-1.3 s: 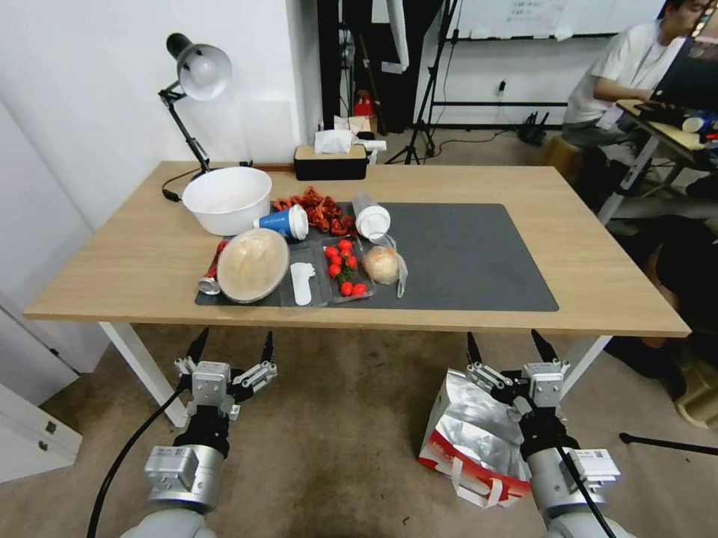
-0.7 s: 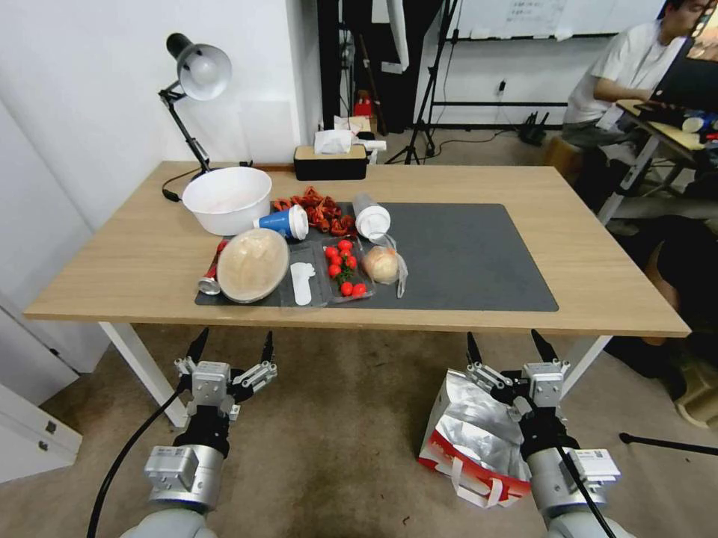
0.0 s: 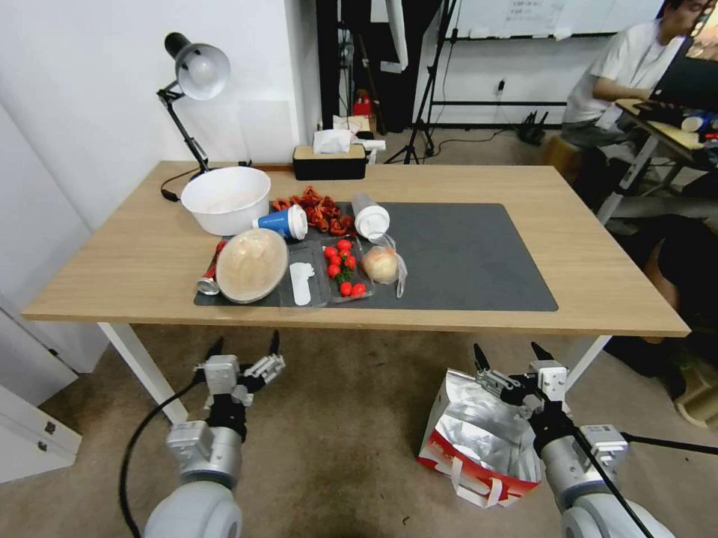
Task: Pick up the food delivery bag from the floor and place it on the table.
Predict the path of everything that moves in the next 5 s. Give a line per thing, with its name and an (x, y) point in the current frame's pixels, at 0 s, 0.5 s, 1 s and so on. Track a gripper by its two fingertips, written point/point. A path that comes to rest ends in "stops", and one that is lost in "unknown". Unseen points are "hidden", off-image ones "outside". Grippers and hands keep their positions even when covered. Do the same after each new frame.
red and white delivery bag: (479, 438) (480, 437) (481, 436) (482, 435) (484, 432) (485, 429) (487, 427) (490, 425) (493, 421) (496, 418) (499, 415)
robot's left gripper: (222, 336)/(275, 329) (217, 330)/(271, 324) (218, 329)/(272, 323) (220, 330)/(275, 325) (224, 333)/(278, 328) (227, 333)/(280, 328) (228, 334)/(281, 329) (228, 333)/(281, 329) (233, 334)/(285, 329) (244, 339)/(295, 337) (247, 339)/(298, 336)
robot's right gripper: (532, 343)/(477, 345) (531, 346)/(475, 349) (537, 346)/(480, 349) (541, 345)/(483, 348) (536, 349)/(479, 353) (534, 351)/(478, 355) (533, 354)/(477, 359) (531, 355)/(476, 360) (530, 359)/(475, 364) stops

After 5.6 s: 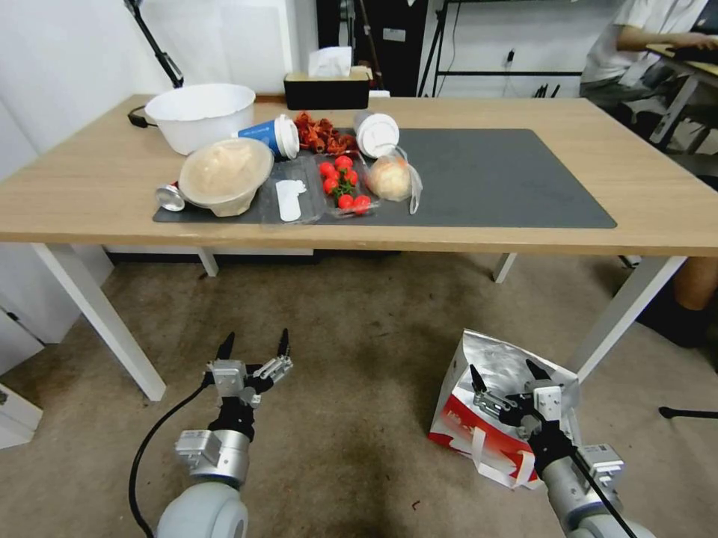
red and white delivery bag: (503, 411) (506, 408) (510, 404) (513, 401) (517, 397) (521, 394) (524, 390) (528, 384) stops
robot's left gripper: (236, 333)/(287, 329) (228, 329)/(279, 325) (226, 327)/(276, 322) (227, 327)/(277, 323) (227, 326)/(278, 322) (222, 324)/(273, 319) (223, 323)/(274, 318) (222, 322)/(272, 317) (221, 321)/(272, 316) (214, 314)/(267, 307) (245, 303)/(296, 302)
robot's right gripper: (527, 362)/(472, 366) (525, 363)/(470, 368) (526, 362)/(471, 368) (527, 362)/(472, 369) (527, 362)/(472, 369) (524, 364)/(469, 371) (523, 362)/(469, 370) (522, 361)/(468, 369) (516, 355)/(462, 366) (589, 299)/(534, 322) (631, 298)/(581, 323)

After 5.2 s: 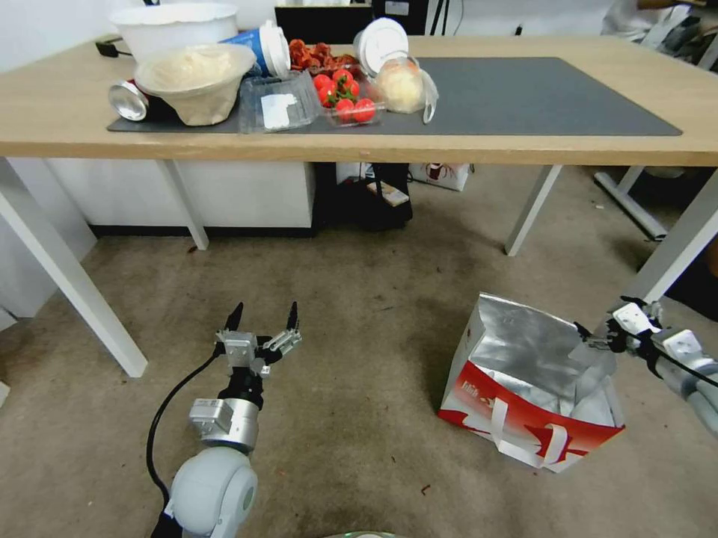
red and white delivery bag: (528, 383) (528, 383) (528, 383) (527, 384) (519, 396) (511, 408) (502, 417) (491, 423) (481, 429) (478, 434) (480, 438)
robot's left gripper: (245, 304)/(297, 304) (248, 296)/(298, 295) (242, 296)/(293, 294) (239, 296)/(290, 294) (226, 300)/(278, 295) (224, 305)/(277, 303) (206, 313)/(261, 312) (178, 317)/(237, 313) (167, 321)/(229, 311) (175, 324)/(236, 313) (182, 324)/(241, 315)
robot's right gripper: (624, 299)/(577, 324) (591, 315)/(551, 337) (583, 325)/(545, 345) (569, 338)/(546, 350) (554, 352)/(551, 353) (542, 342)/(542, 342) (515, 321)/(515, 321) (498, 304)/(498, 304) (493, 312)/(493, 312) (494, 321)/(494, 322) (493, 328)/(493, 328)

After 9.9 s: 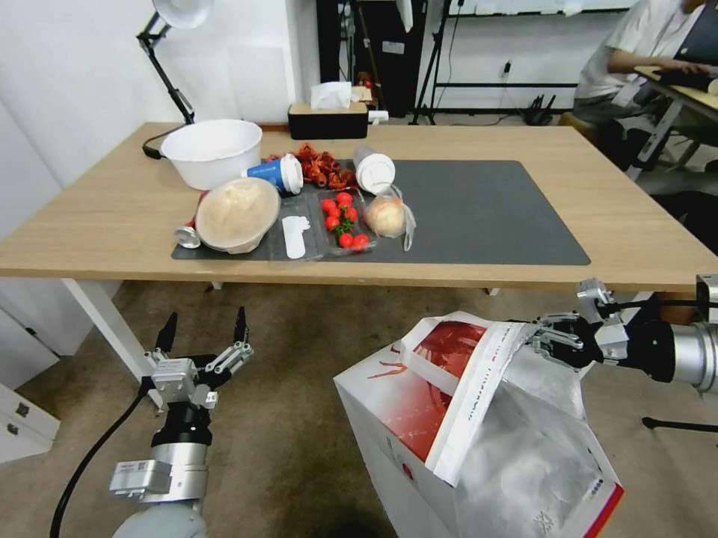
red and white delivery bag: (479, 443) (477, 445) (476, 446) (474, 448) (472, 450) (471, 452) (472, 453) (471, 443) (458, 406) (505, 289) (567, 196)
robot's left gripper: (179, 313)/(243, 308) (177, 312)/(242, 307) (174, 311)/(240, 306) (173, 310)/(239, 305) (172, 311)/(239, 306) (172, 312)/(239, 307) (171, 308)/(238, 305) (165, 311)/(232, 306) (158, 314)/(225, 309) (160, 315)/(227, 310) (186, 311)/(248, 309)
robot's right gripper: (487, 329)/(487, 329) (486, 330)/(486, 330) (485, 332)/(485, 332) (485, 333)/(485, 333) (484, 334)/(484, 334) (485, 334)/(485, 334) (484, 337)/(484, 337) (482, 340)/(482, 340) (491, 284)/(491, 284) (601, 140)/(601, 140) (672, 119)/(672, 119)

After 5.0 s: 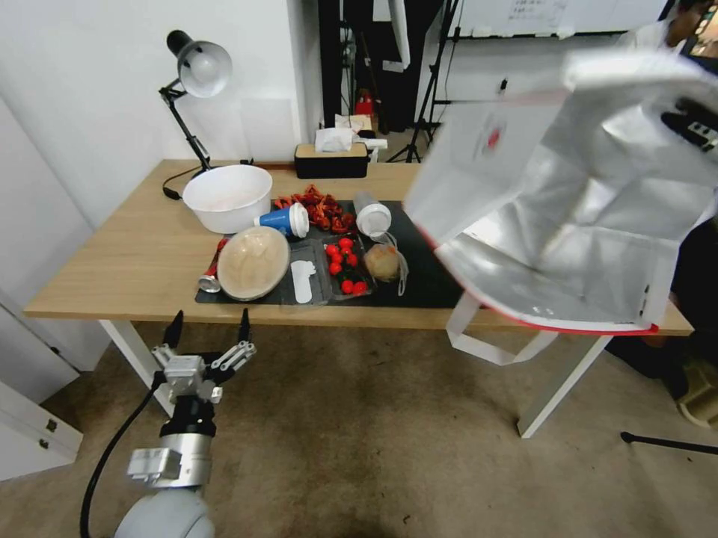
red and white delivery bag: (567, 196) (553, 234) (535, 211) (536, 197) (523, 202) stops
robot's left gripper: (186, 311)/(248, 309) (192, 308)/(252, 307) (195, 316)/(255, 314) (198, 315)/(257, 313) (197, 311)/(256, 309) (192, 308)/(251, 306) (196, 306)/(256, 304) (177, 306)/(241, 301) (157, 302)/(224, 294) (165, 297)/(232, 291) (179, 302)/(244, 298)
robot's right gripper: (672, 119)/(672, 119) (634, 163)/(634, 163) (578, 164)/(578, 163) (578, 136)/(573, 117) (580, 124)/(568, 91) (594, 124)/(580, 95) (646, 144)/(614, 134) (627, 154)/(576, 167) (597, 205)/(534, 224) (613, 253)/(536, 268) (639, 286)/(557, 287)

